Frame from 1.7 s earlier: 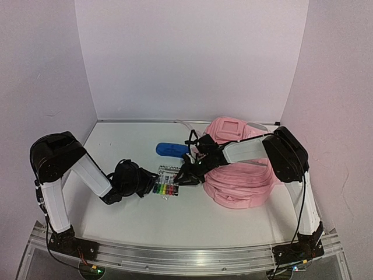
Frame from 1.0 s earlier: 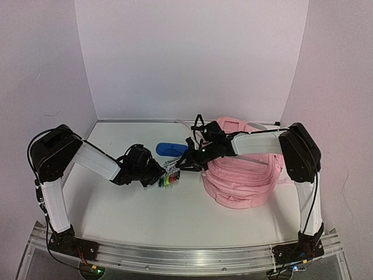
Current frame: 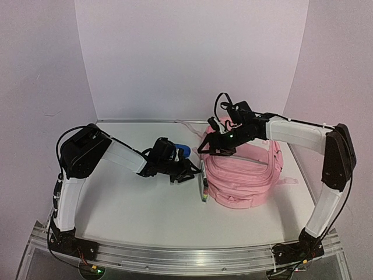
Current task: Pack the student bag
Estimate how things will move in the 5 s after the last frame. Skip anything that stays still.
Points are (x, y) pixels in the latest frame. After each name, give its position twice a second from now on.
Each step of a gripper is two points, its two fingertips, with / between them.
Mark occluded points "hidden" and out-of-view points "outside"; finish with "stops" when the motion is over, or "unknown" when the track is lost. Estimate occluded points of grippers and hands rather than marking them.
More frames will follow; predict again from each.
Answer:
pack of colored markers: (204, 181) (204, 181) (203, 177) (199, 157) (199, 129) (202, 130) (199, 136) (194, 142) (190, 145) (180, 147) (164, 148)
pink backpack: (241, 163) (241, 163) (241, 163) (241, 163) (241, 163) (241, 163) (241, 163) (241, 163) (239, 162) (230, 158) (229, 158)
robot's left gripper: (194, 176)/(199, 171) (194, 176)/(199, 172) (190, 176)/(197, 170) (174, 159)/(186, 149) (183, 150)/(191, 142) (193, 147)/(197, 141) (195, 138)/(196, 137) (190, 147)/(191, 146) (186, 150)/(188, 148) (177, 152)/(178, 150) (163, 153)/(164, 151)
robot's right gripper: (199, 152)/(210, 154) (201, 172)/(213, 170) (205, 178)/(207, 177) (204, 150)/(205, 150) (205, 128)/(205, 129) (208, 129)/(209, 130) (209, 133)/(209, 139) (253, 164)/(260, 156) (258, 187)/(264, 178) (228, 170)/(233, 162) (208, 160)/(217, 149)

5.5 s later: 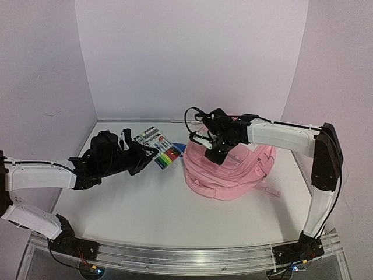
pack of colored markers: (157, 148) (176, 147) (195, 147) (204, 147) (208, 151) (210, 149) (209, 147) (210, 149) (218, 153) (223, 160) hidden
pink backpack: (229, 158) (229, 158) (229, 158) (229, 157) (228, 158) (224, 161) (223, 161) (223, 161) (226, 161) (231, 166) (236, 169)
robot's left gripper: (156, 152)/(157, 151) (163, 159)/(164, 158) (195, 153)/(196, 151) (199, 150)/(199, 148) (204, 156)/(204, 154) (207, 147)/(208, 145) (199, 150)/(206, 139) (194, 156)/(199, 151) (201, 159)/(209, 154) (174, 150)/(192, 141) (190, 152)/(201, 147)
robot's right gripper: (211, 157)/(214, 153) (211, 141)/(211, 141) (213, 135)/(213, 135) (215, 131)/(215, 131) (211, 132)/(211, 132) (204, 138)/(204, 138) (206, 132)/(206, 132) (205, 133)/(205, 133) (209, 141)/(209, 141) (226, 164)/(226, 164) (240, 179)/(240, 179)

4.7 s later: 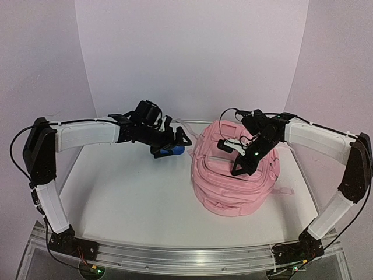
robot's left gripper: (173, 153)/(191, 144) (191, 154)/(201, 152) (199, 155)/(207, 162) (202, 161)/(206, 168) (204, 164)/(207, 170) (206, 167)/(207, 168) (206, 178)/(206, 179) (215, 186)/(216, 187) (219, 187)/(220, 188) (212, 180)/(212, 182) (213, 181)/(213, 182)
robot's right gripper: (233, 173)/(233, 173) (242, 179)/(242, 179) (242, 179)/(242, 179) (242, 179)/(242, 179) (242, 179)/(242, 179) (241, 180)/(241, 180) (240, 181)/(240, 181) (240, 182)/(240, 182) (237, 181)/(237, 181) (243, 151)/(249, 150) (264, 180)/(268, 180)

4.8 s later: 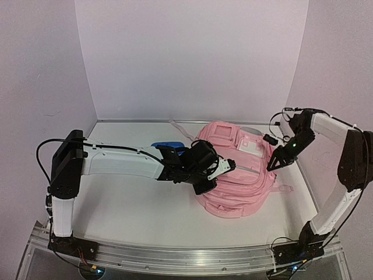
pink backpack: (234, 169) (228, 168) (222, 164) (215, 160) stops
robot's left gripper: (212, 181)/(213, 182) (215, 181)/(216, 182) (222, 181)/(222, 182) (242, 177)/(245, 184) (207, 156)/(219, 163) (184, 149)/(200, 152) (180, 148)/(196, 151) (184, 156)/(196, 167) (205, 159)/(210, 174) (213, 167)/(213, 169) (207, 172)/(207, 173)
robot's right gripper: (267, 169)/(272, 168) (254, 181)/(258, 181) (240, 176)/(245, 177) (235, 170)/(240, 172) (244, 163)/(249, 163) (225, 175)/(230, 171) (219, 184)/(223, 181) (225, 183)/(225, 183) (228, 180)/(228, 180) (230, 179)/(230, 179) (253, 161)/(253, 161)

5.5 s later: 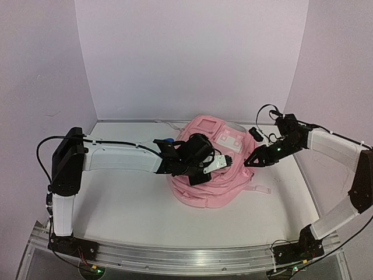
robot's left gripper: (207, 171)/(207, 172) (217, 170)/(217, 171) (218, 170)/(219, 171) (220, 170)/(220, 171) (220, 170)/(220, 171) (219, 170)/(219, 171) (219, 169)/(220, 170) (219, 169)/(220, 170) (219, 170)/(219, 171) stops
robot's right gripper: (245, 164)/(250, 163) (235, 173)/(243, 174) (230, 170)/(239, 171) (247, 167)/(255, 167) (239, 172)/(246, 172) (232, 177)/(239, 179) (236, 168)/(243, 169) (233, 170)/(239, 171) (232, 173)/(234, 173) (239, 170)/(239, 170) (243, 173)/(243, 173)

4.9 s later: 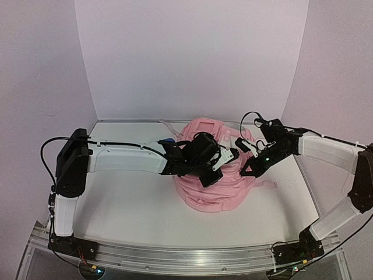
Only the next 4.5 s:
pink backpack: (216, 164) (216, 164) (213, 161) (209, 156) stops
blue case: (161, 147) (161, 147) (160, 147) (158, 147) (157, 147) (157, 147) (157, 146) (156, 146) (156, 143) (172, 125)
robot's left gripper: (218, 172)/(218, 173) (218, 172)/(219, 173) (209, 167)/(212, 171) (167, 142)/(188, 150) (135, 135)/(153, 137) (141, 150)/(153, 154) (146, 149)/(154, 152) (147, 151)/(155, 154) (147, 152)/(152, 153) (163, 141)/(169, 142)
robot's right gripper: (243, 173)/(243, 173) (245, 169)/(245, 169) (236, 171)/(237, 171) (228, 163)/(237, 160) (245, 148)/(258, 146) (253, 150)/(266, 147) (257, 154)/(271, 149) (261, 152)/(276, 145) (263, 155)/(276, 147) (240, 167)/(251, 160)

